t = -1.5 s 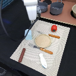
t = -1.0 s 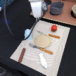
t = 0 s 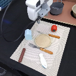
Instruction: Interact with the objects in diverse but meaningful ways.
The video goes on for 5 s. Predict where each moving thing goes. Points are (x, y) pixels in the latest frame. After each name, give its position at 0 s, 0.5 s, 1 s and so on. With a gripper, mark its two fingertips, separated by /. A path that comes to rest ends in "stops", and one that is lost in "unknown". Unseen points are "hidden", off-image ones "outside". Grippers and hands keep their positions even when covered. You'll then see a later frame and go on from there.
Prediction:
red toy tomato: (54, 28) (54, 28) (54, 28) (54, 28) (54, 28) (54, 28) (54, 28) (55, 29) (56, 29) (56, 29) (55, 29)
gripper: (39, 20)/(45, 14) (41, 19)/(50, 15) (43, 19)/(54, 16) (46, 18)/(57, 17) (48, 20)/(59, 21) (48, 24)/(59, 25) (49, 25)/(59, 27) (50, 25)/(60, 26) (52, 26)/(60, 27) (56, 26)/(57, 27) (56, 27)/(56, 27)

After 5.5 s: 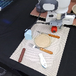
red toy tomato: (54, 29) (54, 29) (54, 29) (54, 29) (54, 29) (54, 29) (54, 29) (55, 29) (55, 29) (52, 33) (49, 37)
gripper: (55, 26)/(59, 26) (53, 26)/(62, 26) (53, 23)/(63, 24) (53, 23)/(63, 24) (52, 25)/(62, 27) (50, 27)/(59, 30) (51, 28)/(58, 30) (52, 28)/(57, 30) (52, 28)/(58, 29) (50, 31)/(56, 33) (45, 36)/(51, 38)

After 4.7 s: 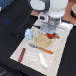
red toy tomato: (51, 35) (48, 38) (48, 39) stops
gripper: (48, 33)/(54, 35) (44, 37)/(50, 39) (43, 36)/(51, 39) (43, 35)/(53, 39) (44, 27)/(56, 32) (42, 17)/(54, 20) (38, 16)/(51, 16) (38, 18)/(47, 14) (38, 20)/(43, 14) (34, 20)/(40, 15) (35, 22)/(37, 15)

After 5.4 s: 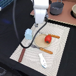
gripper: (36, 23)/(35, 15) (34, 28)/(32, 19) (30, 33)/(29, 24) (28, 34)/(28, 25) (27, 33)/(29, 25) (26, 33)/(29, 25) (26, 33)/(28, 25) (27, 34)/(29, 26) (27, 35)/(30, 27) (27, 37)/(29, 29) (26, 37)/(28, 32)

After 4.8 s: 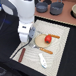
light blue milk carton: hidden hidden (36, 27) (44, 18) (45, 18) (45, 22) (47, 23) stops
gripper: (26, 38)/(29, 30) (26, 37)/(28, 32) (35, 29)/(36, 24) (45, 16)/(44, 12) (45, 20)/(43, 16) (44, 22)/(42, 18) (46, 20)/(44, 14) (47, 17)/(44, 11) (44, 16)/(42, 9) (39, 21)/(39, 14) (34, 26)/(38, 19)

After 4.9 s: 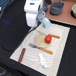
gripper: (34, 26)/(37, 19) (33, 25)/(41, 19) (35, 26)/(46, 23) (39, 28)/(50, 27) (40, 29)/(51, 30) (39, 31)/(49, 34) (39, 32)/(49, 36) (43, 33)/(53, 36) (44, 34)/(54, 37) (44, 35)/(54, 39) (46, 37)/(51, 38)

